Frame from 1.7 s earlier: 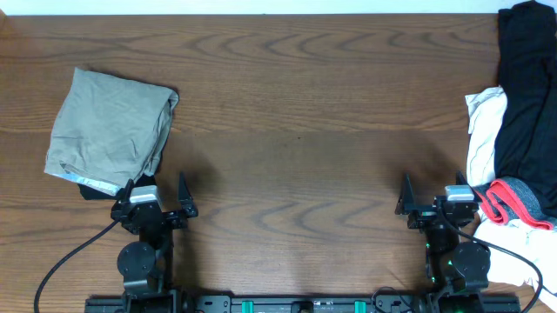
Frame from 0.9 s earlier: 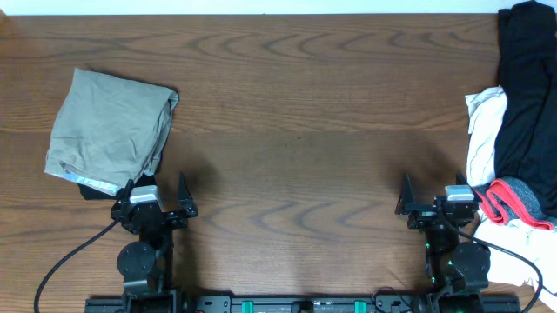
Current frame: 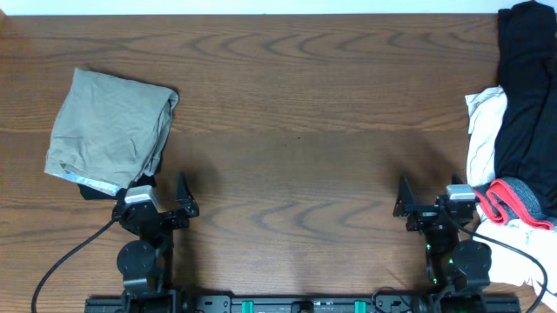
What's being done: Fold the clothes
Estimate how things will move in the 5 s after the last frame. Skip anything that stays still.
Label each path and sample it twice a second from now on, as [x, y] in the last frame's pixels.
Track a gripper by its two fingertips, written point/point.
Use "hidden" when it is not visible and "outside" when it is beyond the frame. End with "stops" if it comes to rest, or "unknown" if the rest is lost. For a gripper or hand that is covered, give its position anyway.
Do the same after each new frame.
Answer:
robot's left gripper: [133, 184]/[178, 174] [126, 173]/[173, 161] [129, 165]/[176, 154] stops
robot's right gripper: [403, 175]/[450, 175] [413, 169]/[464, 171] [470, 158]/[517, 182] [533, 194]/outside [516, 186]/[536, 225] [520, 161]/[539, 193] [516, 157]/[539, 192] [533, 148]/outside [521, 173]/[550, 213] [524, 178]/[550, 218] [542, 189]/[545, 194]

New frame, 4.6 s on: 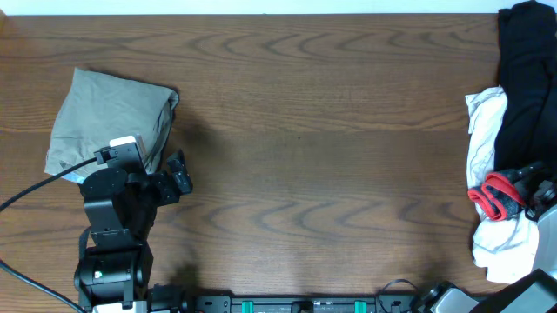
black leggings with red-trimmed waistband: [527, 118] [526, 117] [503, 106] [456, 94] [421, 102] [386, 110] [365, 115] stops
robot's left gripper: [130, 165]/[177, 154] [133, 165]/[179, 154] [133, 165]/[179, 154] [133, 165]/[179, 154] [133, 164]/[179, 153] [145, 155]/[184, 138] [235, 144]/[245, 143] [270, 163]/[271, 163] [244, 124]/[244, 124] [238, 124]/[239, 124] [237, 169]/[240, 168]
robot's right gripper: [527, 178]/[551, 215] [543, 191]/[543, 191] [484, 109]/[484, 109] [318, 131]/[318, 131] [290, 149]/[302, 141] [356, 120]/[391, 111] [391, 130]/[427, 128] [392, 134]/[427, 132] [390, 139]/[425, 137] stops

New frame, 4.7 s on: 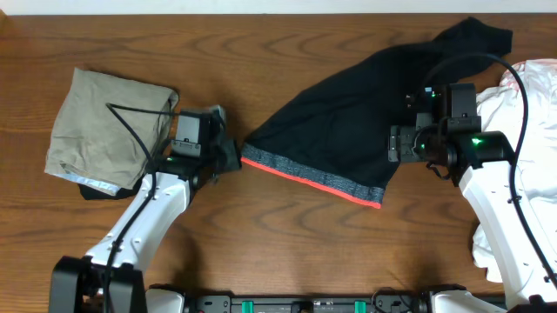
black leggings with red-trimmed waistband: [365, 115] [365, 115] [367, 111] [360, 99] [326, 85] stops
robot's left gripper: [231, 153]/[234, 153] [247, 160]/[250, 160] [257, 151]/[260, 150] [239, 102]/[242, 101] [189, 82]/[208, 77] [231, 113]/[268, 113] [236, 174]/[271, 170] [246, 171]/[284, 167] [247, 171]/[285, 167] [250, 169]/[288, 161] [269, 169]/[304, 155]
robot's right gripper: [387, 140]/[422, 138] [387, 142]/[422, 141] [387, 143]/[422, 141] [386, 145]/[421, 144] [385, 144]/[421, 144] [392, 142]/[436, 143] [457, 140]/[466, 143] [461, 154]/[466, 156] [512, 171]/[518, 175] [483, 133]/[494, 142] [462, 126]/[474, 134]

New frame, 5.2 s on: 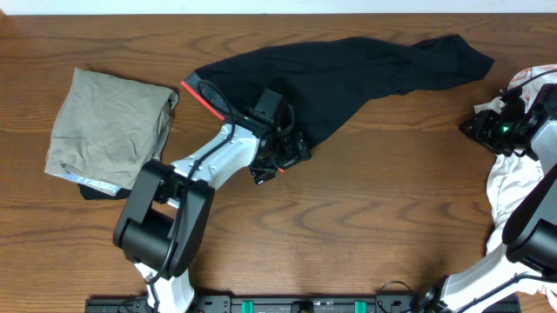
black leggings with red-trimmed waistband: [324, 85] [324, 85] [324, 85] [320, 89] [303, 109] [299, 113] [296, 115] [294, 117] [290, 125] [300, 138] [304, 146]
robot's left gripper: [273, 174]/[306, 158] [287, 161]/[301, 153] [291, 159]/[292, 159] [258, 172]/[259, 172] [197, 191]/[198, 191] [181, 191]/[182, 191] [182, 184]/[183, 184] [182, 181]/[183, 181] [178, 191]/[179, 191] [169, 211]/[170, 211] [169, 207]/[173, 207]
robot's right gripper: [462, 126]/[473, 134] [461, 127]/[473, 135] [461, 127]/[472, 135] [462, 127]/[473, 135] [475, 112]/[489, 118] [447, 111]/[468, 115] [431, 109]/[450, 112] [435, 110]/[435, 110] [470, 90]/[470, 90] [493, 125]/[498, 126] [461, 96]/[475, 98]

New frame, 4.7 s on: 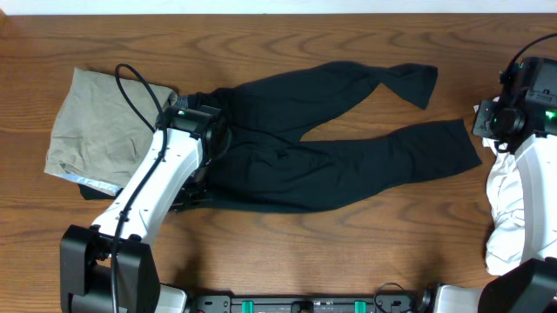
robot's left gripper: [167, 211]/[171, 211] [173, 200]/[177, 199] [181, 182]/[185, 181] [181, 182]/[185, 181] [182, 179]/[186, 178] [182, 178]/[186, 177] [182, 178]/[186, 177] [188, 161]/[192, 160] [183, 190]/[197, 187] [180, 217]/[196, 214] [180, 219]/[192, 217]
robot's right gripper: [489, 118]/[496, 119] [445, 93]/[464, 94] [409, 97]/[423, 98] [415, 109]/[415, 109] [448, 88]/[448, 88] [459, 70]/[460, 70] [436, 79]/[474, 94] [444, 110]/[466, 117] [455, 152]/[489, 165] [452, 155]/[479, 167] [467, 169]/[467, 169]

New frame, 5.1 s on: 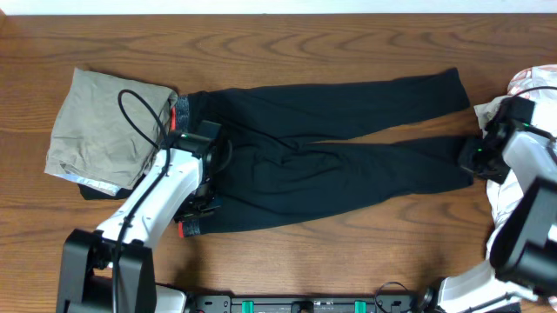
black leggings with red-trimmed waistband: [310, 152] [309, 152] [308, 152] [308, 152] [308, 152] [308, 152] [308, 153] [307, 155] [305, 158] [307, 152] [310, 139]
robot's left gripper: [178, 218]/[191, 216] [169, 239]/[197, 231] [195, 249]/[222, 239] [203, 243]/[227, 228] [195, 236]/[214, 209] [205, 249]/[218, 220] [204, 242]/[214, 212] [208, 229]/[211, 218] [201, 229]/[202, 229] [178, 228]/[179, 227] [168, 167]/[169, 166]
robot's right gripper: [472, 169]/[472, 169] [490, 166]/[490, 166] [490, 166]/[490, 166] [490, 163]/[490, 163] [491, 160]/[491, 160] [489, 160]/[489, 160] [488, 160]/[488, 160] [487, 161]/[487, 161] [482, 167]/[482, 167] [490, 171]/[490, 171] [483, 158]/[483, 158]

